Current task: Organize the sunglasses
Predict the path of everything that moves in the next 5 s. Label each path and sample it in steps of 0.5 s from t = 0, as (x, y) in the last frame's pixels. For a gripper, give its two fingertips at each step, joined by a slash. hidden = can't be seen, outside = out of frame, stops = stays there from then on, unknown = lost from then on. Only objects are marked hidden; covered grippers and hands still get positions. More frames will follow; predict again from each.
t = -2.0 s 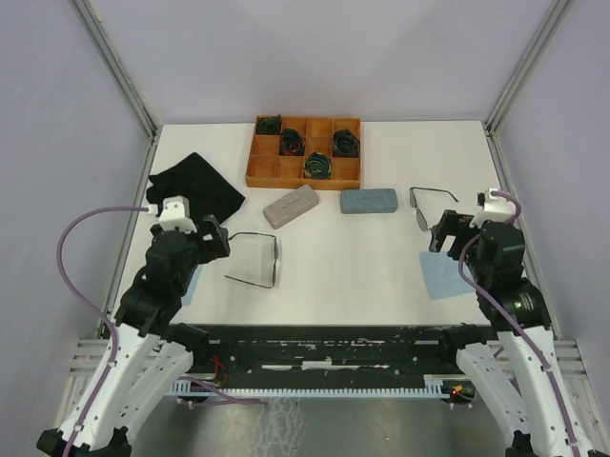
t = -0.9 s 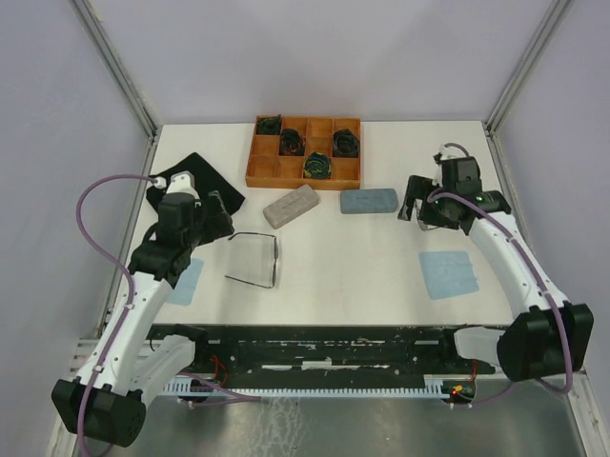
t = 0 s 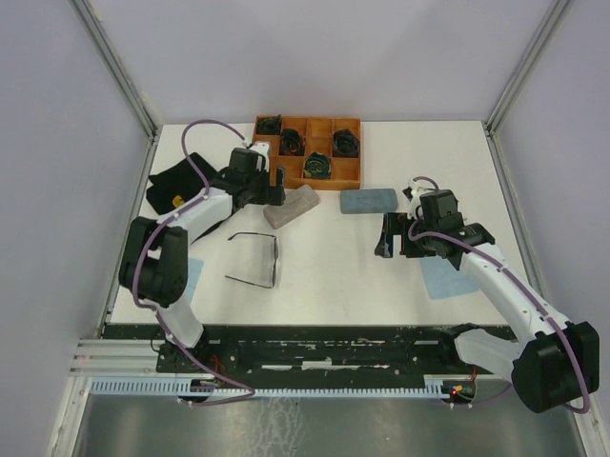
grey glasses case with green lining: (291, 207) (291, 207) (291, 207) (291, 207) (291, 209) (315, 232) (331, 251) (335, 255) (335, 255) (335, 255) (336, 250)
robot's left gripper: (257, 194)/(284, 197) (276, 193)/(300, 203) (279, 194)/(302, 206) (285, 197)/(306, 210) (285, 204)/(301, 215) (306, 220)/(326, 229) (321, 251)/(343, 256) (324, 245)/(351, 253) (320, 247)/(345, 256) stops
robot's right gripper: (376, 251)/(403, 250) (374, 252)/(400, 250) (373, 252)/(399, 250) (373, 253)/(398, 251) (372, 253)/(398, 251) (385, 244)/(413, 248) (392, 244)/(421, 252) stops

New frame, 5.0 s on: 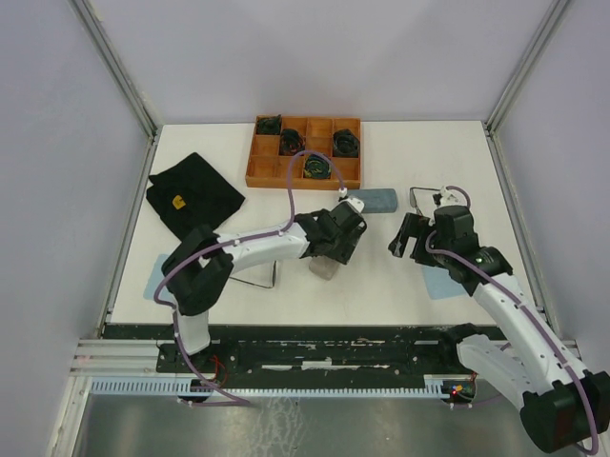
grey glasses case with green lining: (336, 249) (336, 233) (334, 227) (323, 238) (330, 227) (334, 227) stops
robot's left gripper: (324, 243)/(344, 254) (326, 216)/(347, 227) (324, 216)/(342, 230) (310, 242)/(331, 248) (321, 221)/(340, 227) (324, 222)/(342, 228) (326, 225)/(344, 231) stops
robot's right gripper: (391, 246)/(419, 253) (389, 231)/(416, 232) (377, 234)/(399, 226) (383, 244)/(408, 247) (364, 230)/(381, 231) (351, 229)/(367, 229) (348, 228)/(365, 230) (347, 230)/(367, 232) (352, 233)/(376, 237) (364, 232)/(388, 233) (349, 221)/(367, 218)

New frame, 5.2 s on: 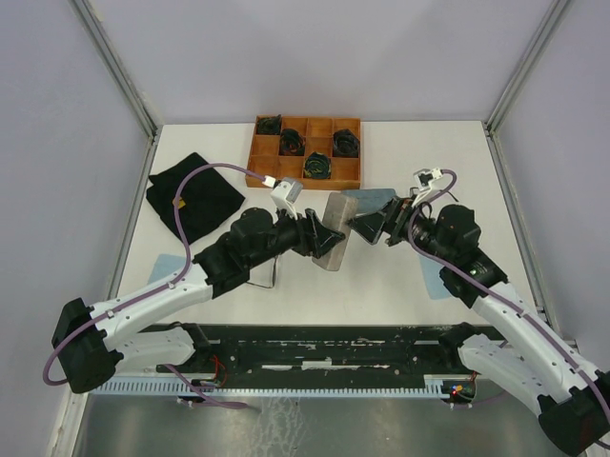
grey glasses case with green lining: (335, 231) (335, 231) (333, 232) (335, 232) (337, 232) (331, 235) (334, 240) (335, 243) (333, 246) (330, 249) (330, 250)
robot's left gripper: (326, 227)/(343, 234) (327, 227)/(344, 235) (325, 228)/(342, 235) (320, 228)/(338, 235) (331, 227)/(347, 235) (322, 232)/(341, 236) (327, 235)/(343, 237) (329, 241)/(343, 241) (325, 241)/(340, 240) (317, 250)/(336, 248) (297, 231)/(321, 231)
robot's right gripper: (348, 220)/(365, 217) (349, 221)/(368, 218) (352, 223)/(373, 222) (352, 225)/(375, 226) (357, 232)/(382, 235) (383, 240)/(412, 241) (380, 246)/(409, 248) (375, 250)/(403, 252) (374, 251)/(402, 253) (375, 251)/(403, 253) (363, 248)/(390, 240)

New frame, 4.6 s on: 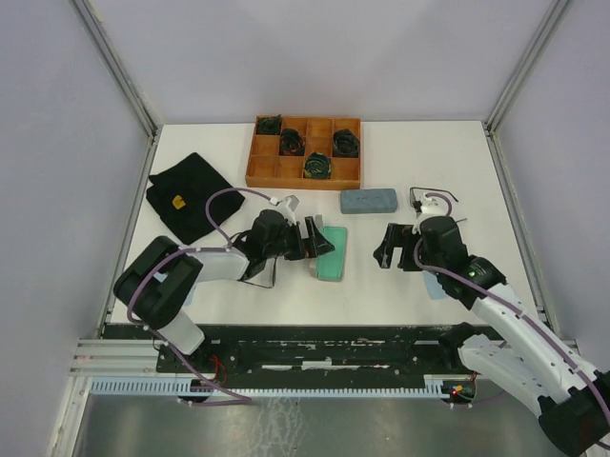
grey glasses case with green lining: (330, 250) (330, 250) (330, 250) (325, 245) (316, 236) (313, 223) (315, 217) stops
robot's left gripper: (312, 250)/(333, 248) (287, 224)/(312, 224) (252, 225)/(278, 226) (249, 229)/(274, 229) (246, 228)/(271, 228) (244, 227)/(269, 227) (239, 230)/(265, 229) (242, 234)/(270, 233) (247, 236)/(272, 236) (248, 242)/(271, 242) (249, 242)/(271, 243)
robot's right gripper: (375, 253)/(403, 253) (352, 238)/(376, 227) (335, 229)/(345, 222) (335, 231)/(341, 226) (338, 232)/(339, 231) (342, 223)/(342, 223) (342, 218)/(351, 217) (354, 209)/(371, 207) (418, 233)/(440, 241) (421, 250)/(435, 256) (421, 249)/(429, 253)

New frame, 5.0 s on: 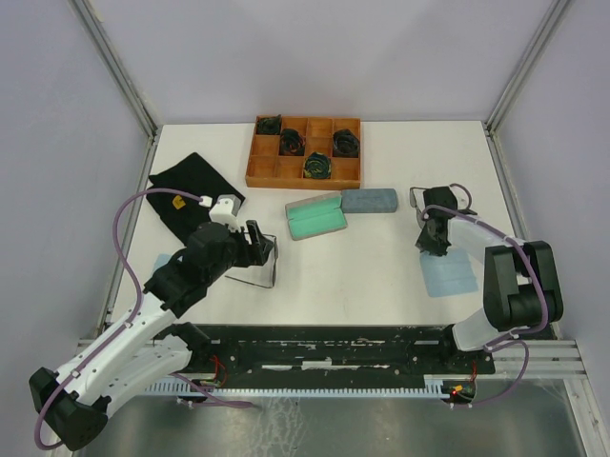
light blue cleaning cloth: (448, 272) (441, 269) (398, 276) (354, 292) (350, 292) (350, 292) (350, 292) (351, 290) (355, 290) (361, 290) (363, 289)
robot's left gripper: (249, 242)/(271, 243) (250, 243)/(271, 243) (249, 242)/(268, 242) (242, 243)/(260, 243) (244, 245)/(261, 245) (248, 247)/(265, 246) (249, 247)/(266, 246) (249, 247)/(266, 246) (261, 250)/(276, 250) (277, 251)/(289, 251) (324, 253)/(333, 255)
robot's right gripper: (422, 250)/(429, 253) (415, 254)/(415, 254) (374, 278)/(374, 278) (325, 299)/(325, 299) (337, 284)/(353, 276) (364, 274)/(380, 269) (361, 276)/(374, 271) (364, 273)/(365, 272) (373, 279)/(373, 279) (387, 284)/(387, 284) (387, 278)/(387, 278)

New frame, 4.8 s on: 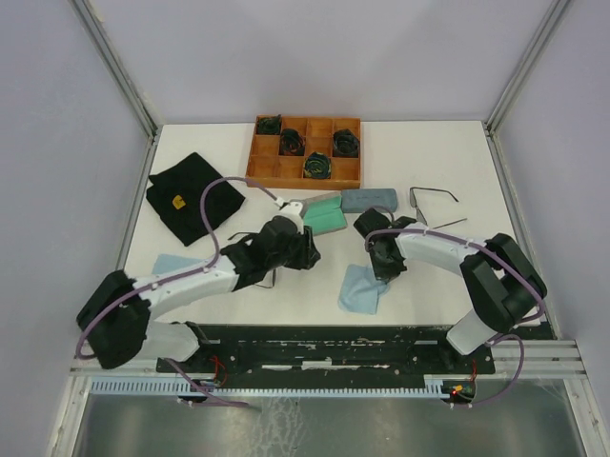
light blue cleaning cloth: (363, 289) (364, 289) (364, 288) (364, 288) (364, 288) (361, 285) (355, 275) (349, 265) (349, 265) (349, 268) (349, 272)
robot's left gripper: (309, 254)/(318, 255) (339, 263)/(349, 265) (346, 262)/(356, 266) (347, 264)/(355, 268) (353, 269)/(355, 270) (349, 268)/(349, 268) (335, 251)/(335, 251) (333, 242)/(333, 242) (330, 251)/(330, 251) (335, 256)/(335, 256) (337, 263)/(337, 263)
robot's right gripper: (387, 280)/(387, 280) (387, 277)/(387, 277) (387, 277)/(387, 277) (386, 278)/(386, 278) (387, 277)/(387, 277) (380, 270)/(380, 270) (370, 255)/(370, 255) (366, 247)/(366, 247) (364, 249)/(364, 249) (368, 255)/(368, 255) (368, 264)/(369, 263)

